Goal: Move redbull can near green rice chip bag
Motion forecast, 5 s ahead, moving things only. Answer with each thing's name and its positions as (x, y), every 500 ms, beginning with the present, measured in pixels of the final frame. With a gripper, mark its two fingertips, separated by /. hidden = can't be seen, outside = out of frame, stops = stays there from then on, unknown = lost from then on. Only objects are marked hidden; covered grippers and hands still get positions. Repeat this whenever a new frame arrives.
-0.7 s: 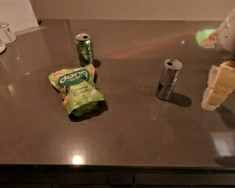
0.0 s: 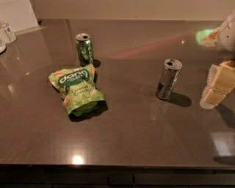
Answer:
silver redbull can: (169, 79) (169, 79) (169, 79) (169, 79) (168, 80) (167, 80) (159, 75) (145, 67) (129, 68) (116, 73) (111, 80)
robot gripper: (205, 105)/(200, 43) (192, 97)/(190, 40) (181, 94)/(182, 44) (172, 94)/(176, 49) (168, 91)/(173, 56) (164, 84)/(169, 64) (156, 77)/(160, 61) (142, 68)/(146, 53) (126, 68)/(130, 53) (114, 74)/(118, 59) (108, 81)/(112, 66)

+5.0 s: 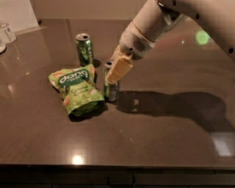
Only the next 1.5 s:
robot gripper: (108, 81)/(112, 66) (106, 82)/(110, 67) (107, 87)/(110, 60) (109, 91)/(110, 54)

